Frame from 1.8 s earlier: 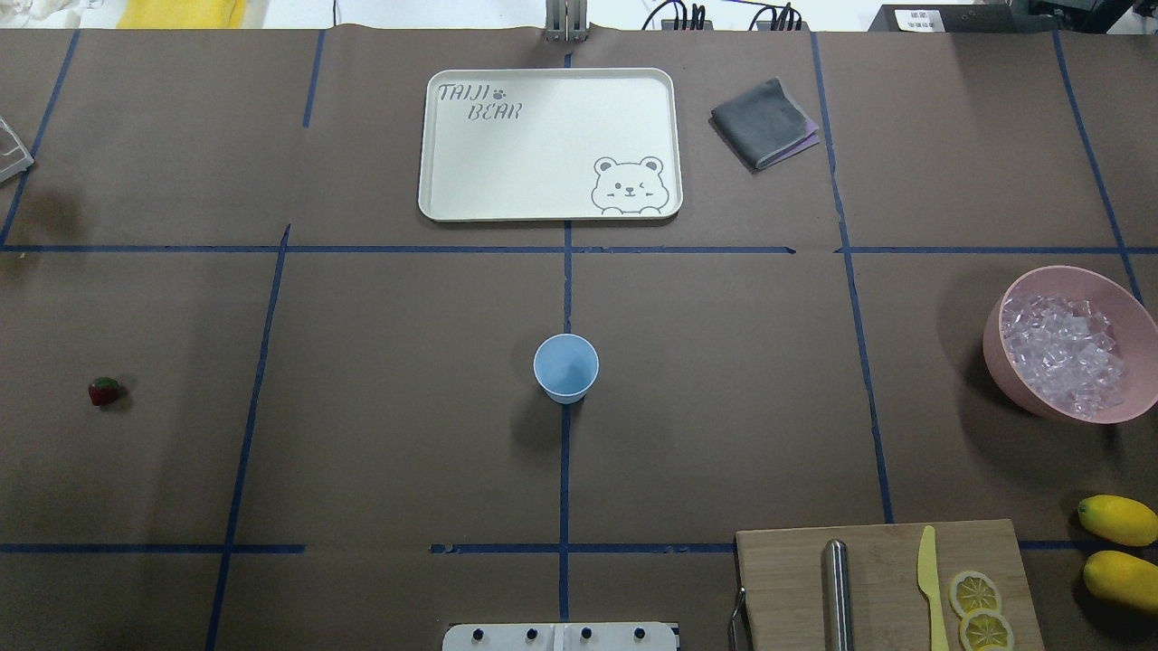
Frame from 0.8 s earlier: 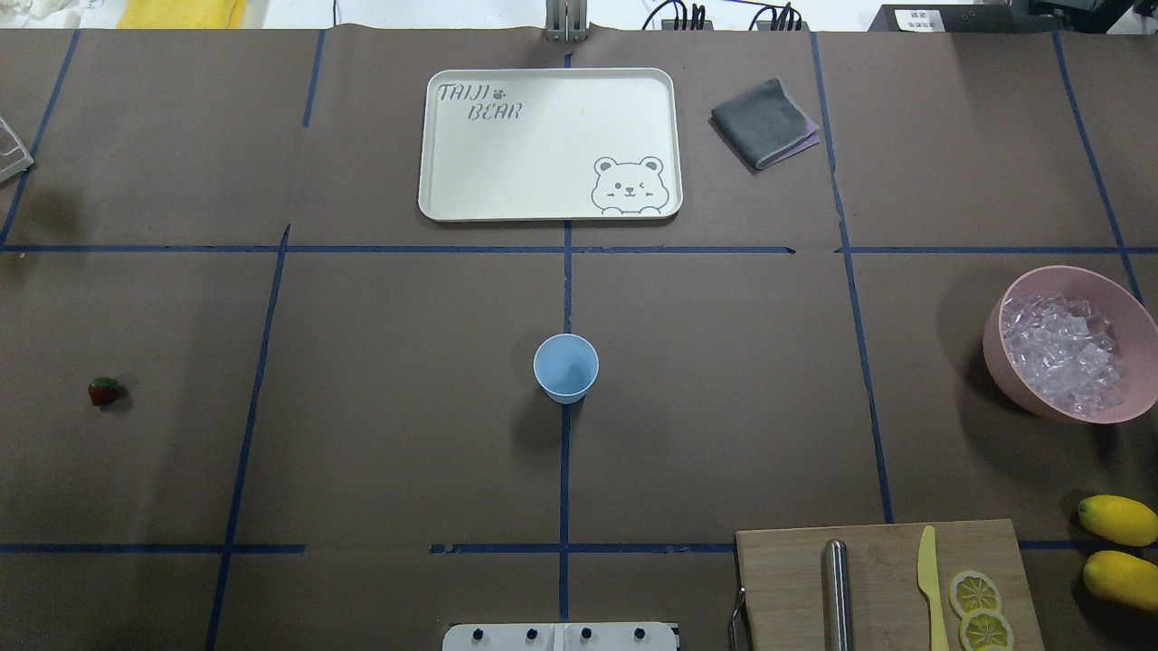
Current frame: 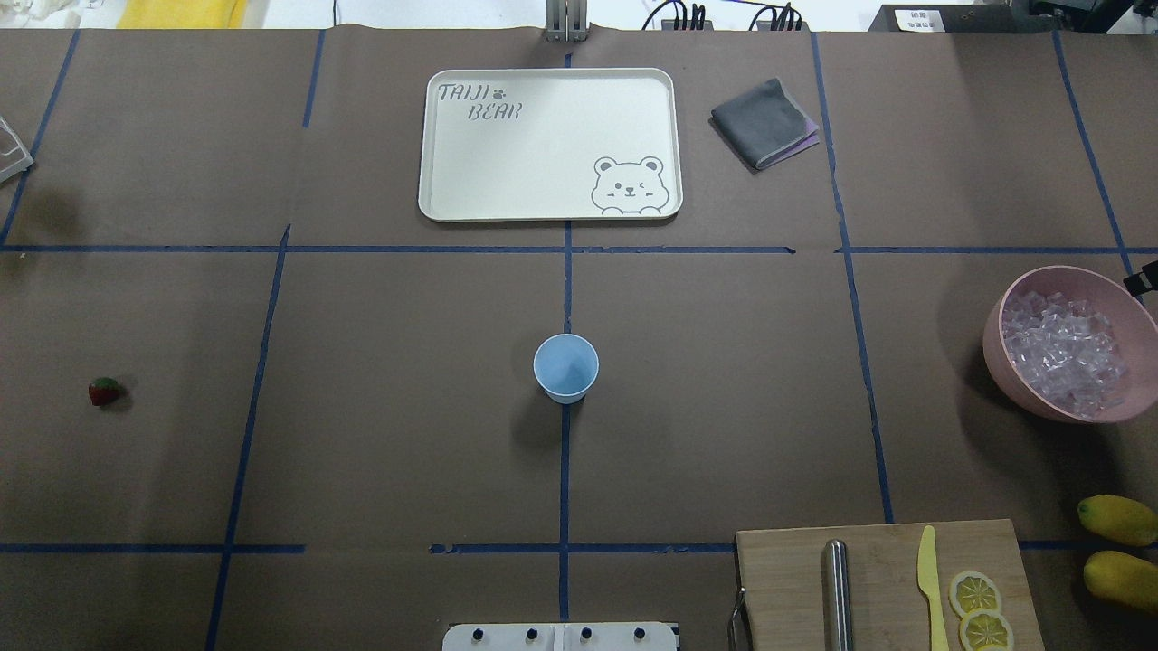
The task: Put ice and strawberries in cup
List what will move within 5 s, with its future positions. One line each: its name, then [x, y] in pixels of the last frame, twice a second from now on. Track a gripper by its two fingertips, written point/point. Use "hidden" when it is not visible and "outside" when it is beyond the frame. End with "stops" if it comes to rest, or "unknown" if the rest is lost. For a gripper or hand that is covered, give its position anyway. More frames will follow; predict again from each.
clear ice cube: [1068, 333] [1068, 333] [1068, 333] [1068, 333] [1068, 333] [1085, 318] [1107, 299] [1127, 281] [1088, 265] [976, 260] [825, 283]
black robot gripper: [1133, 293]/[1156, 293] [1105, 312]/[1152, 310] [1062, 317]/[1125, 317] [1055, 322]/[1109, 321] [1049, 326]/[1094, 325] [1068, 313]/[1105, 312] [1093, 296]/[1122, 295] [1117, 279]/[1138, 278] [1076, 262]/[1101, 262] [963, 257]/[989, 257] [812, 280]/[838, 280]

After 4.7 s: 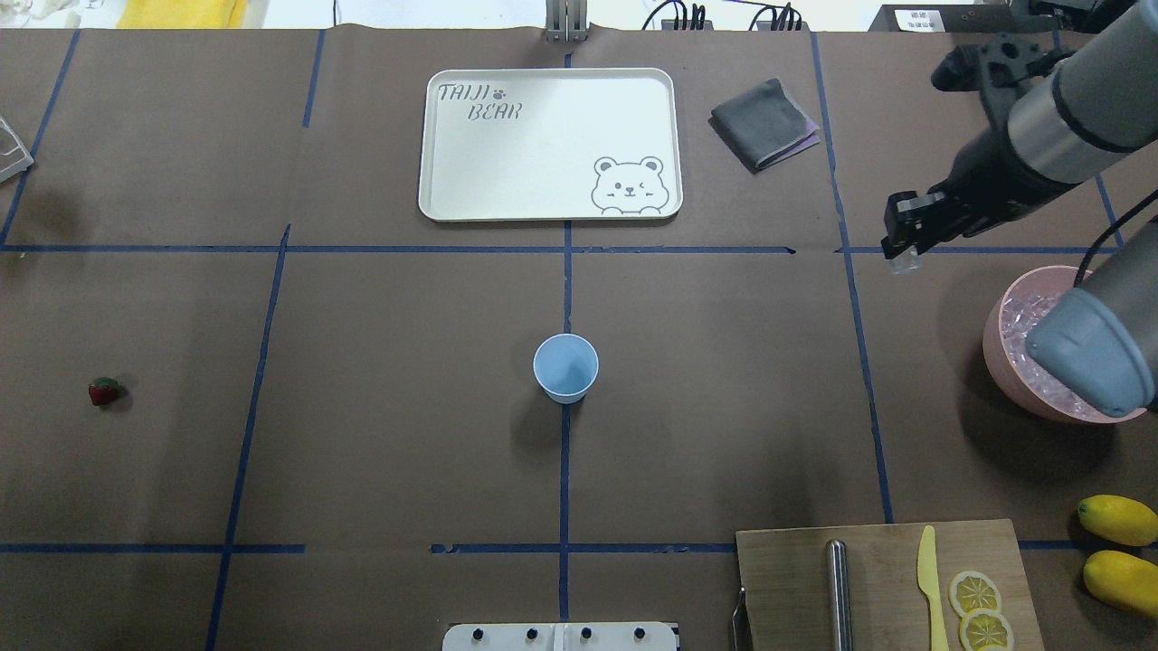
clear ice cube: [903, 262] [758, 301] [642, 319] [572, 337] [566, 352] [565, 367] [566, 378] stops
black robot gripper: [890, 259]/[916, 259] [745, 298]/[771, 298] [631, 316]/[657, 316] [560, 333]/[585, 333] [554, 349]/[579, 349] [551, 359]/[579, 359] [553, 354]/[598, 354] [606, 331]/[670, 326] [682, 310]/[760, 301] [843, 298]/[917, 289] [995, 304]/[1063, 295]

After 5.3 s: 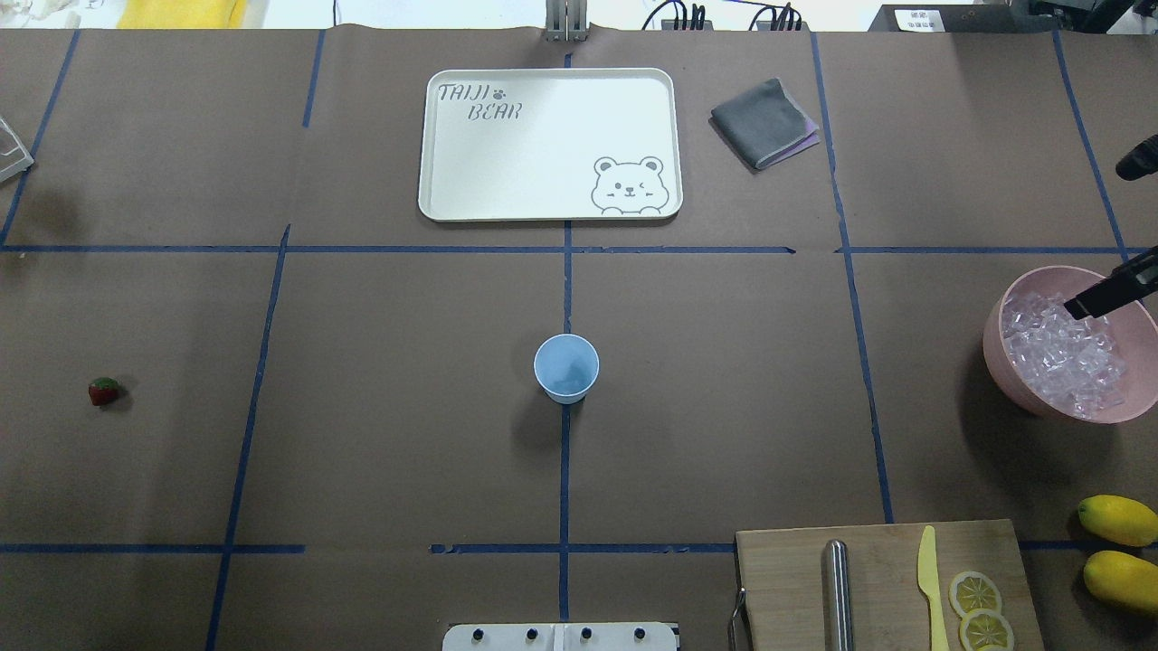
clear ice cube: [1048, 373] [1048, 373] [1048, 373] [1048, 373] [1048, 373] [1048, 373] [1048, 373] [1049, 369] [1054, 357] [1064, 315] [1017, 284]
black robot gripper: [1077, 316]/[1140, 307] [1064, 330]/[1122, 321] [1052, 344]/[1104, 335] [1034, 360]/[1083, 351] [1029, 369]/[1074, 360] [1031, 371]/[1068, 364] [1035, 372]/[1063, 367] [1037, 368]/[1061, 363] [1044, 356]/[1065, 352] [1053, 315]/[1075, 310] [1005, 286]/[1028, 280]

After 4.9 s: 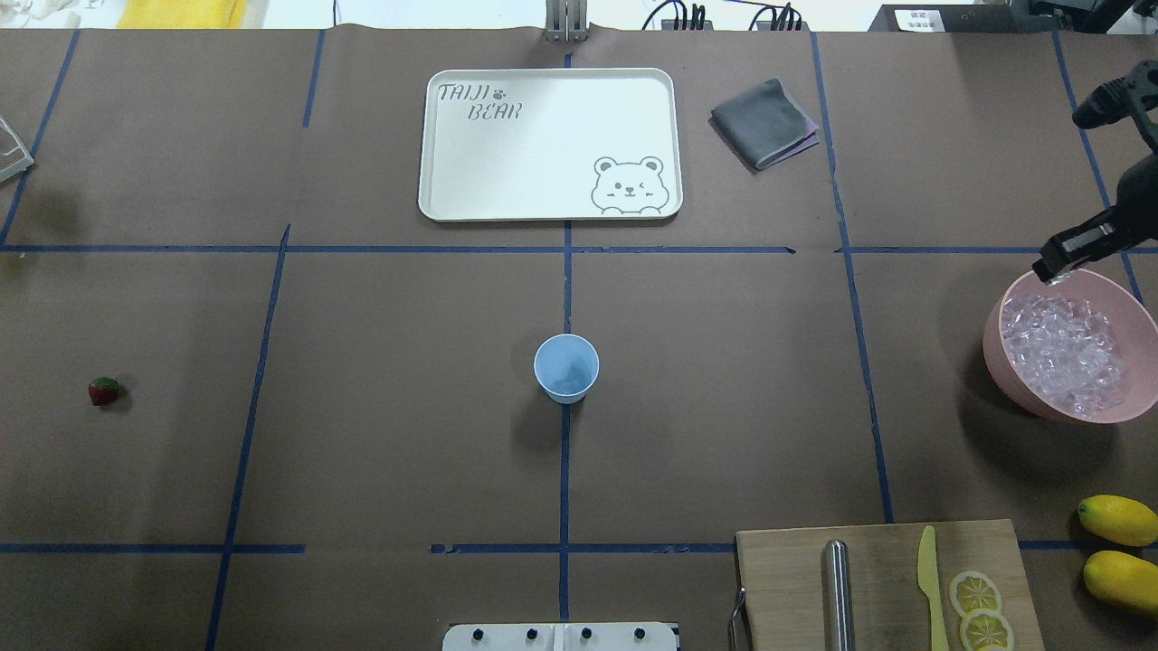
clear ice cube: [1055, 278] [911, 300] [766, 321] [622, 342] [566, 368] [565, 372] stops
black robot gripper: [1042, 280]/[1066, 275] [898, 301]/[922, 296] [754, 322]/[778, 316] [609, 342]/[635, 337] [554, 367]/[579, 362] [554, 371]/[577, 365] [545, 368]/[587, 361] [562, 340]/[629, 332] [647, 312]/[727, 302] [789, 298]/[865, 286] [960, 275]/[1034, 264]

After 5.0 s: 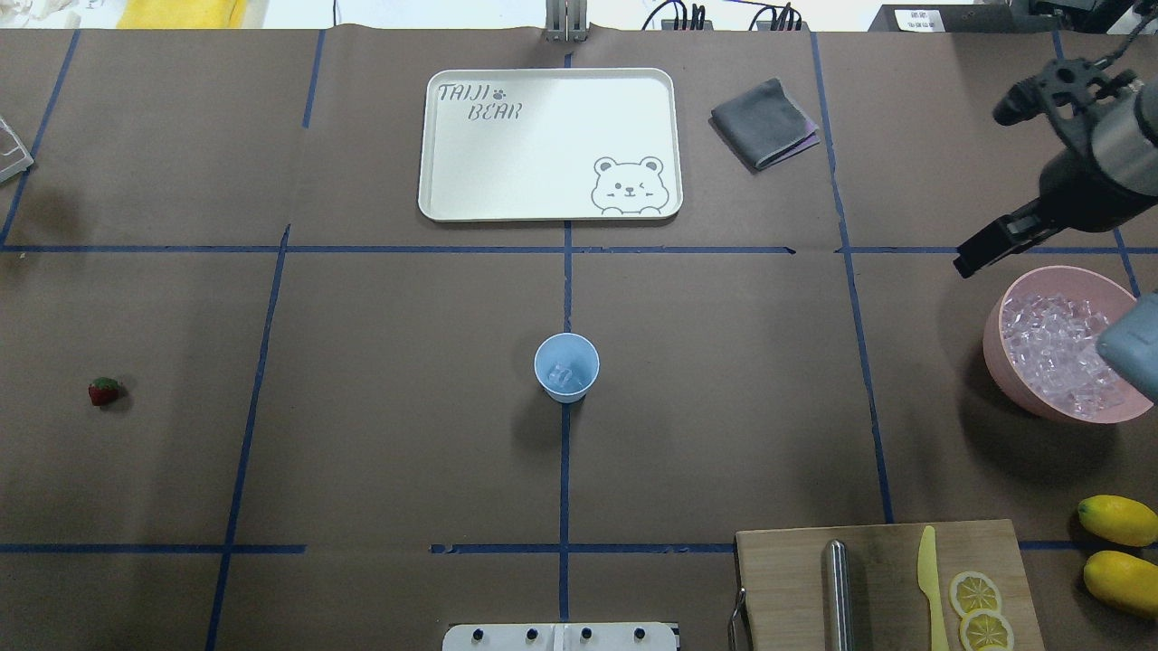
clear ice cube: [1086, 365] [1086, 365] [1086, 365] [1086, 365] [1086, 365] [1086, 365] [1086, 365] [1085, 361] [1089, 340] [1091, 302] [987, 278]
black robot gripper: [963, 275]/[1037, 264] [1075, 317]/[1139, 308] [1080, 332]/[1139, 324] [1072, 343]/[1126, 336] [1067, 355]/[1116, 348] [1065, 365]/[1108, 357] [1072, 363]/[1101, 359] [1075, 356]/[1096, 354] [1077, 335]/[1100, 332] [1079, 298]/[1102, 295] [974, 275]/[1000, 273]

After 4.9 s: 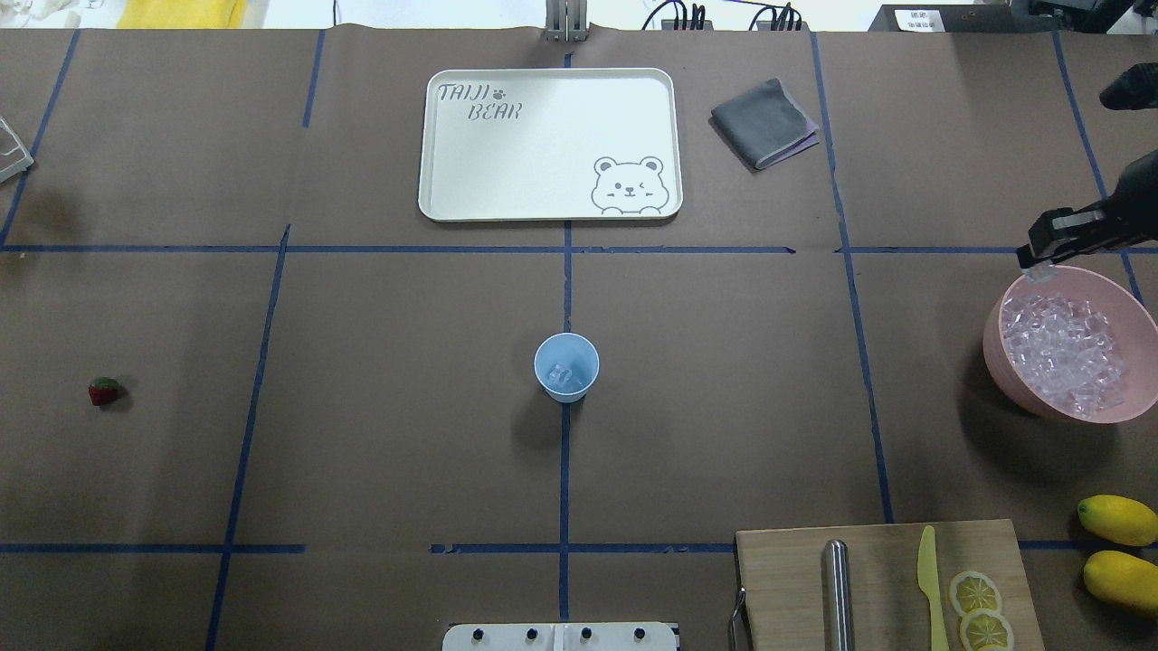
clear ice cube: [1037, 271] [847, 299] [709, 315] [612, 332] [572, 356] [566, 365] stops
black robot gripper: [1024, 268]/[1049, 266] [834, 295]/[859, 293] [696, 310]/[721, 309] [599, 327]/[625, 327] [559, 350]/[584, 350] [548, 354]/[584, 354] [584, 310]/[645, 311] [644, 249]/[732, 250] [853, 206]/[941, 191] [1053, 190]/[1133, 163] outside

